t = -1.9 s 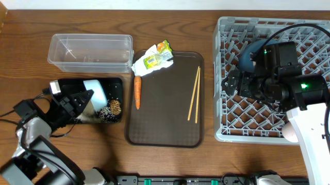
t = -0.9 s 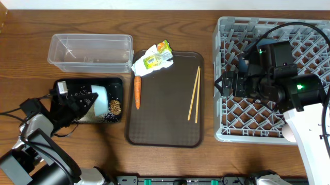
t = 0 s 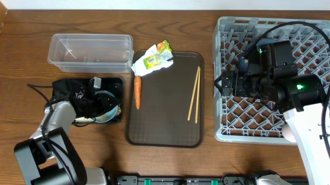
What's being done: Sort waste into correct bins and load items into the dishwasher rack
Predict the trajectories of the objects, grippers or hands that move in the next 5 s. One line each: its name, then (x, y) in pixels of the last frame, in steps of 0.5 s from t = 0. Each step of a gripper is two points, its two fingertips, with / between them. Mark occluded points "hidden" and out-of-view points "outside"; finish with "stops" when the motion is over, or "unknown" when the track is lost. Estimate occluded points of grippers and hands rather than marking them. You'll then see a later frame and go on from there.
small light blue bowl: (103, 106) (102, 107) (102, 108) (100, 106) (99, 101) (94, 95) (97, 102) (94, 100) (92, 96) (96, 93) (104, 87)
left gripper: (111, 101)/(114, 101) (110, 102)/(114, 102) (110, 103)/(113, 104) (109, 102)/(112, 103) (107, 97)/(111, 98) (102, 90)/(105, 90) (97, 98)/(99, 96) (94, 97)/(96, 95) (92, 93)/(93, 91) (95, 90)/(97, 88) (103, 85)/(105, 83)

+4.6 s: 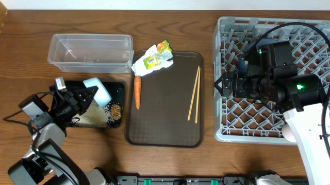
small light blue bowl: (97, 92) (105, 86) (113, 80) (161, 67) (216, 53) (252, 76) (248, 76) (252, 73) (249, 76) (242, 81) (236, 81)
left gripper: (96, 89)/(98, 87) (104, 85)/(106, 82) (112, 80)/(114, 78) (160, 67)/(162, 65) (217, 54)/(219, 52) (254, 75)/(256, 73) (253, 73)/(255, 71) (253, 70)/(255, 67) (250, 72)/(252, 69) (248, 78)/(250, 75) (228, 71)/(235, 65)
right gripper: (214, 84)/(224, 85) (215, 85)/(224, 86) (216, 86)/(225, 87) (248, 81)/(254, 87) (262, 87)/(269, 95) (261, 88)/(268, 97) (260, 92)/(268, 99) stops

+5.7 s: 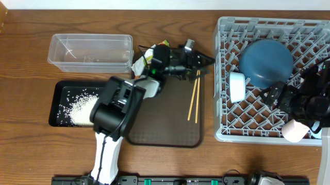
orange carrot: (138, 92) (138, 92) (138, 92) (138, 92) (140, 92) (136, 93) (119, 99) (105, 103) (108, 101) (110, 98) (110, 98)
left gripper: (209, 71)/(216, 61) (165, 64)/(172, 71) (135, 78)/(145, 87) (130, 87)/(144, 89) (135, 88)/(147, 90) (132, 91)/(139, 91) (114, 98)/(120, 95) (99, 105)/(106, 98) (103, 99)/(117, 90) (126, 66)/(142, 69) (136, 62)/(148, 65)
right gripper: (260, 94)/(267, 101) (255, 92)/(262, 99) (239, 88)/(248, 93) (227, 86)/(236, 88) (227, 85)/(236, 87) (228, 86)/(237, 88) (228, 87)/(237, 89) stops

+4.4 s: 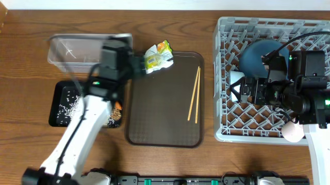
yellow-green snack wrapper: (159, 55) (160, 55) (162, 54) (163, 53) hidden (100, 46) (100, 46) (97, 50) (90, 59) stops
left gripper: (124, 67)/(141, 69) (134, 63)/(147, 65) (145, 59)/(152, 61) (147, 55)/(151, 57) (119, 50)/(123, 51) (114, 52)/(130, 57) (113, 54)/(124, 58) (97, 52)/(104, 53) (110, 59)/(122, 61) (146, 64)/(162, 70) (150, 63)/(158, 66)

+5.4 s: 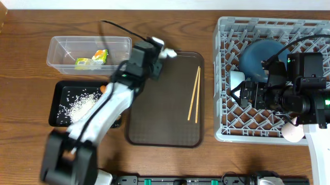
crumpled white napkin: (159, 55) (118, 43) (113, 55) (110, 60) stops
wooden chopstick: (193, 94) (193, 94) (193, 94) (193, 94) (193, 94) (193, 94) (195, 89) (219, 69) (227, 76) (226, 82) hidden
left gripper: (151, 57)/(155, 59) (114, 47)/(118, 48) (106, 66)/(118, 72) (106, 99)/(120, 107) (107, 107)/(122, 116) stops
right gripper: (230, 92)/(239, 93) (230, 91)/(239, 92) (228, 92)/(237, 94) (200, 95)/(210, 95) (186, 92)/(198, 94) (187, 91)/(195, 93) (193, 88)/(197, 88) (218, 74)/(222, 74) (225, 77)/(229, 77) (216, 83)/(226, 84) (191, 93)/(201, 92)

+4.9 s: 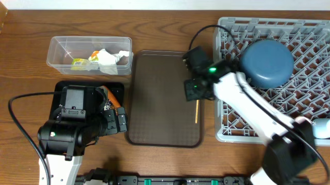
small light blue bowl: hidden (239, 86) hidden (239, 86) (236, 87) (233, 87) stops
wooden chopstick: (198, 96) (194, 96) (191, 85) (215, 77) (227, 81) (227, 85) stops
right gripper: (191, 92)/(202, 91) (192, 95)/(196, 95) (190, 87)/(193, 87) (214, 79)/(217, 79) (222, 77)/(230, 77) (212, 84)/(225, 86) (221, 102)/(232, 105) (259, 100)/(267, 109) (249, 103)/(269, 108) (241, 105)/(271, 107) (239, 104)/(271, 105)

